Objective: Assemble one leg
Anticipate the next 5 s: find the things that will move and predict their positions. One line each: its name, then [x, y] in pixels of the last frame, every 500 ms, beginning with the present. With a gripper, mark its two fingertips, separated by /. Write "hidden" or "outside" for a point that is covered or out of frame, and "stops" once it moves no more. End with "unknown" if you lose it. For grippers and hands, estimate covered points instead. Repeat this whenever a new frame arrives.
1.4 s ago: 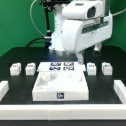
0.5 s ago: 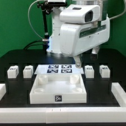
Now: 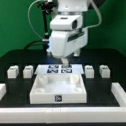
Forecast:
white square tabletop: [58, 89] [60, 89] [62, 90] [65, 91] [75, 92] [85, 94] [91, 96] stops
gripper: [69, 67]/[77, 61] [61, 79]/[59, 73] [60, 82]/[59, 77] [59, 80]/[59, 79] [60, 80]/[59, 79] [79, 85]/[79, 85] [86, 86]/[86, 86] [87, 89]/[84, 84] [87, 90]/[84, 83] [91, 74]/[94, 69] [104, 63]/[118, 60]

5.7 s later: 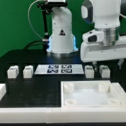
white table leg with tags: [105, 71] [105, 71] [105, 71] [105, 71] [106, 71] [105, 61] [105, 47] [108, 45] [114, 51] [114, 63] [116, 80]
gripper: [100, 70]/[116, 69] [100, 70]/[116, 69] [99, 71]/[115, 71] [101, 72]/[114, 72] [104, 72]/[111, 72] [102, 66]/[109, 65] [100, 45]/[109, 44] [99, 39]/[109, 38] [106, 34]/[117, 33] [105, 46]/[117, 45] [110, 69]/[121, 68]

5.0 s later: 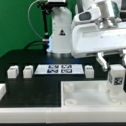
white table leg with tags: [116, 80] [116, 84] [114, 86] [112, 88] [112, 88] [112, 88] [112, 89] [113, 89] [114, 88] [115, 89] [116, 90]
gripper: [110, 69]/[121, 68] [110, 73]/[121, 71] [110, 78]/[121, 77] [104, 79]/[125, 77] [103, 80]/outside [101, 76]/outside [104, 80]/outside [104, 86]/outside [110, 86]/outside [109, 86]/[121, 88] [109, 85]/[115, 89]

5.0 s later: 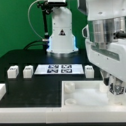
gripper: [109, 85]/[115, 89] [111, 83]/[120, 90] [105, 83]/outside [110, 85]/outside [113, 85]/[121, 88] [115, 85]/[121, 89] [106, 85]/outside [101, 88]/outside [109, 87]/[121, 87] [110, 85]/[114, 89] [110, 84]/[115, 90]

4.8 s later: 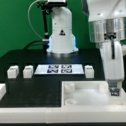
gripper: [112, 85]/[113, 89] [104, 84]/[124, 90] [102, 85]/outside [109, 86]/[120, 87] [115, 85]/[117, 89] [115, 84]/[117, 91] [107, 84]/[124, 93] [105, 86]/outside [112, 87]/[123, 90] [117, 87]/[121, 92] [119, 87]/[120, 93]

